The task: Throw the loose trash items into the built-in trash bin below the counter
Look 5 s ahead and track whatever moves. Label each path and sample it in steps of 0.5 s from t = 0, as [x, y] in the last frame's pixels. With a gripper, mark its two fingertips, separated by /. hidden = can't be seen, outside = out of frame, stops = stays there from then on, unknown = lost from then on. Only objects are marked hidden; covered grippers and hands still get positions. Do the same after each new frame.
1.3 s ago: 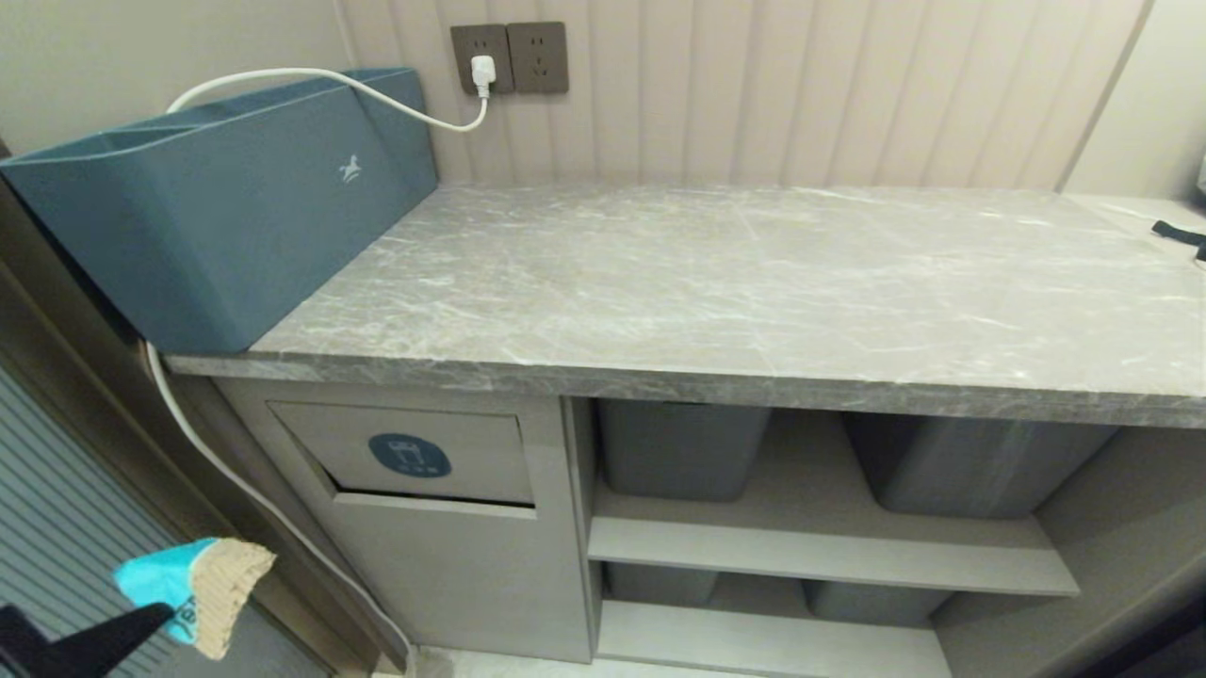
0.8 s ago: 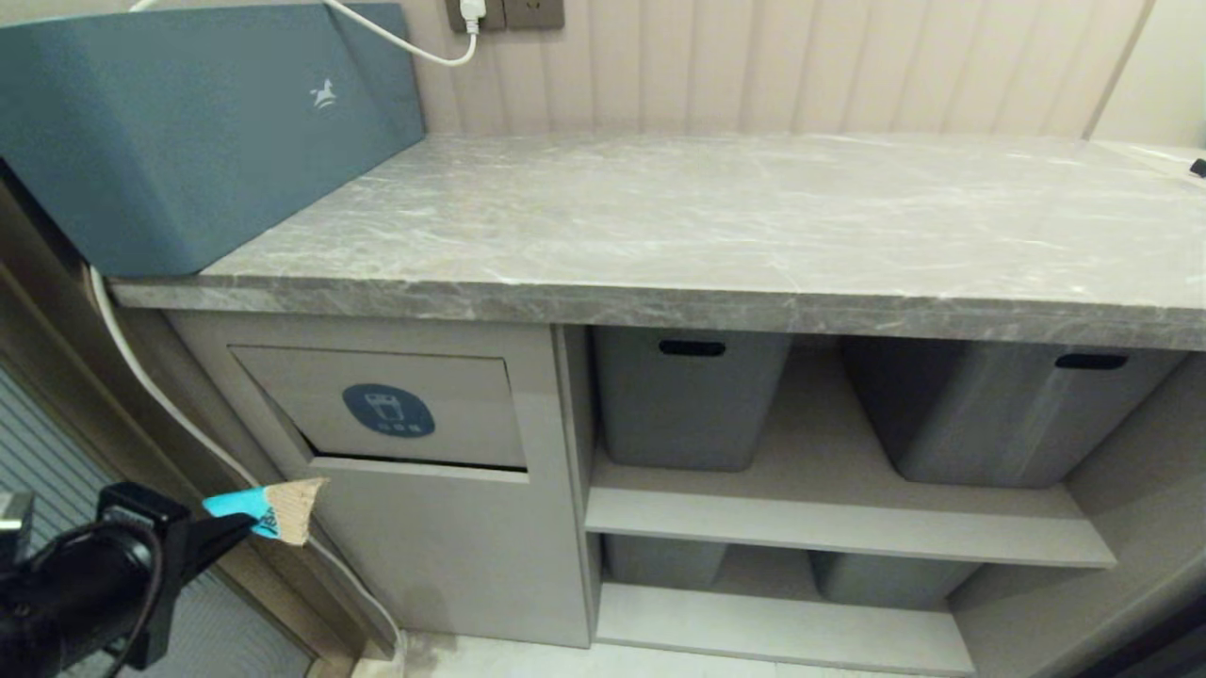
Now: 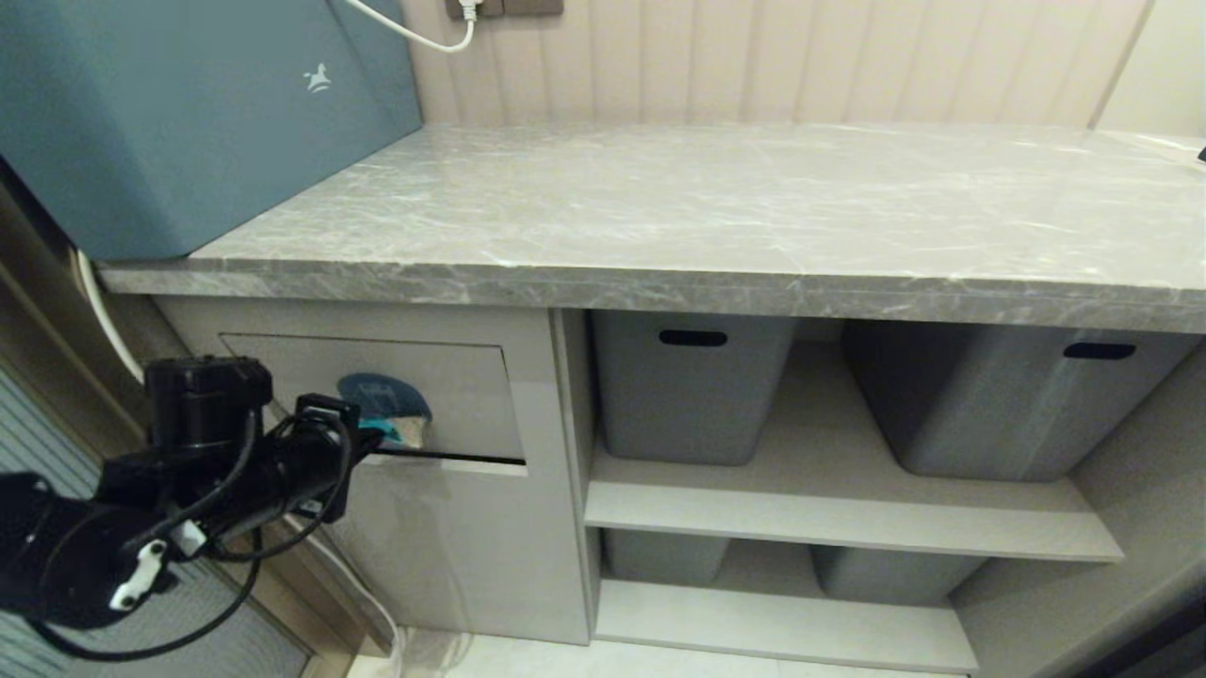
turquoise and brown wrapper: [392, 433] [413, 433] [423, 423] [443, 418] hidden hidden hidden hidden hidden hidden hidden
trash bin flap with blue sticker: [381, 397] [384, 389] [386, 379] [382, 355] [381, 372] [380, 389] [381, 397] stops
robot's left gripper: [375, 427]/[376, 425] [407, 408]/[407, 406] [413, 393]/[413, 391] [424, 381]/[424, 360] [420, 404]/[422, 354] [366, 460]/[372, 390] [282, 476]/[291, 426] [150, 493]/[153, 491] [143, 580]/[147, 580] outside outside

